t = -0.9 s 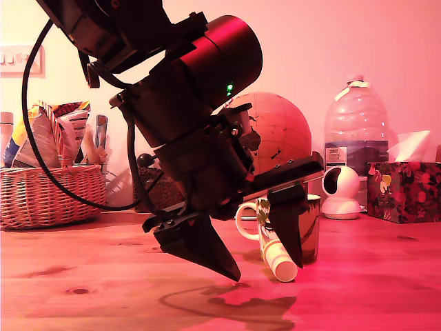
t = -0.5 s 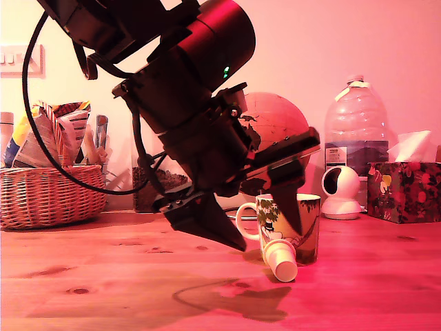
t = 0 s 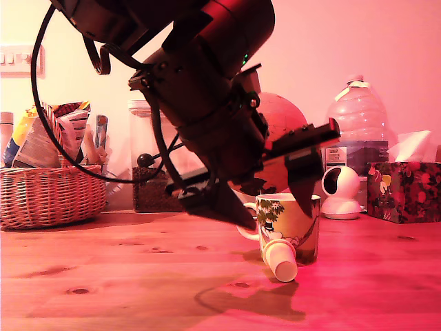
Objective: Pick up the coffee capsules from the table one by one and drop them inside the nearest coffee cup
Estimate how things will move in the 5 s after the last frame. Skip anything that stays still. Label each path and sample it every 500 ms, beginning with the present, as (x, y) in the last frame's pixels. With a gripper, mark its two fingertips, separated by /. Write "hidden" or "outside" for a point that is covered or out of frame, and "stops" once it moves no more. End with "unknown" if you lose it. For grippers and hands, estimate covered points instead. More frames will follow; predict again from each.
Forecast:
white coffee capsule: (280, 261) (280, 261) (283, 260) (288, 260) (286, 260) (285, 260) (291, 259) (293, 244) (292, 204) (291, 165) (276, 136)
gripper: (253, 226)/(305, 212) (258, 246)/(309, 234) (265, 264)/(316, 247) (275, 252)/(315, 238) (273, 277)/(314, 265) (277, 273)/(318, 263) (282, 272)/(318, 265) (286, 273)/(307, 269) (284, 282)/(307, 281) (290, 192)/(314, 188) (262, 146)/(281, 142)

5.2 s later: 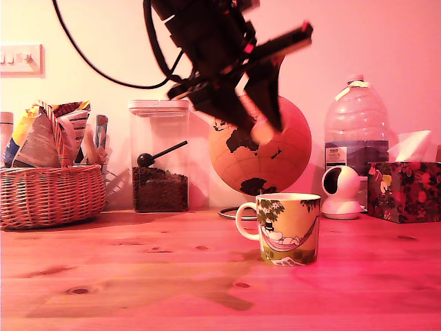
white coffee capsule: (267, 128) (279, 133) (289, 167) (289, 184) hidden hidden hidden hidden hidden hidden hidden
gripper: (262, 135)/(280, 129) (268, 153)/(284, 150) (285, 173)/(301, 171) (284, 190)/(299, 189) (280, 188)/(296, 188) (271, 182)/(312, 183) (287, 171)/(300, 171) (298, 134)/(299, 134) (232, 117)/(232, 117) (118, 95)/(118, 95) (33, 114)/(34, 114)

